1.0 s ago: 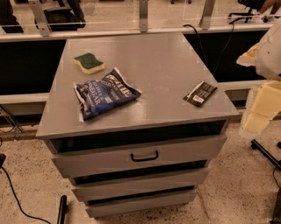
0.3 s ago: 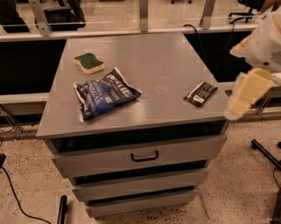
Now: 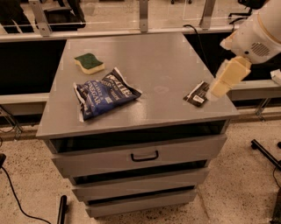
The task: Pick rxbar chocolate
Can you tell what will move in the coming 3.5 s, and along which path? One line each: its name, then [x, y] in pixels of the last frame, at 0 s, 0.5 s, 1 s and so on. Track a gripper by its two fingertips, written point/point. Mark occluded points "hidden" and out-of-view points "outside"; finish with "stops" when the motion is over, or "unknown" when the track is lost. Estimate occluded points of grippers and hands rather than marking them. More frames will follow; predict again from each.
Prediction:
black rxbar chocolate bar: [200, 94] [200, 94] [200, 94] [200, 94] [200, 93] [200, 91] [204, 84] [206, 80]
robot gripper: [211, 98]/[212, 87] [197, 91]/[199, 82] [189, 94]/[192, 86] [187, 101]/[189, 93] [187, 101]/[189, 95] [189, 97]/[190, 94] [192, 90]/[194, 87] [195, 84]/[196, 82]

